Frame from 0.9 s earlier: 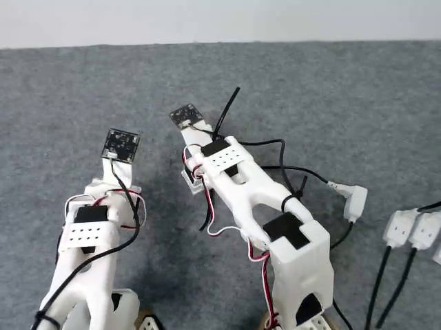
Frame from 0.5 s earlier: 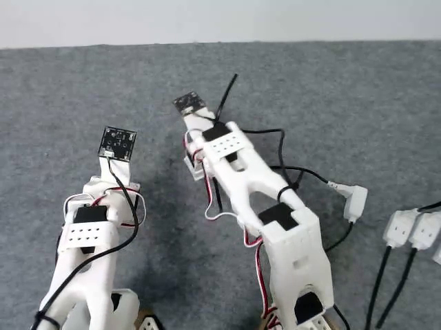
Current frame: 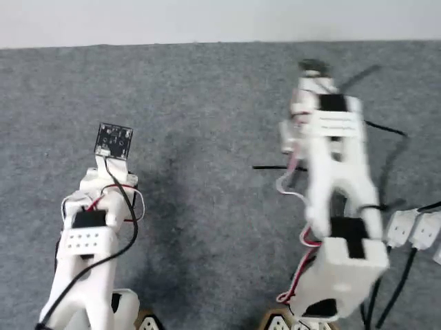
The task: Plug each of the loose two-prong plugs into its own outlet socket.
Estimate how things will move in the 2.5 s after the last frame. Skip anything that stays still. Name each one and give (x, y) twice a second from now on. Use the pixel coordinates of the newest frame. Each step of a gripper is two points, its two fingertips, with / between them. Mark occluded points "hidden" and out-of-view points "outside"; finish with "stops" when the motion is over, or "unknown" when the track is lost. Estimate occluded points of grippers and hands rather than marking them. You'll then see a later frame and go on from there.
white socket with plug and black cords: (319, 133) (402, 198) (388, 222) (382, 232) stops
left gripper: (123, 195)/(105, 192) (124, 194)/(108, 192) (112, 215)/(100, 215) (110, 233)/(101, 233) stops
right gripper: (329, 136)/(307, 138) (411, 205)/(391, 192) (398, 225)/(376, 213) (377, 233)/(357, 225) (339, 236)/(327, 235) (323, 237)/(315, 238)

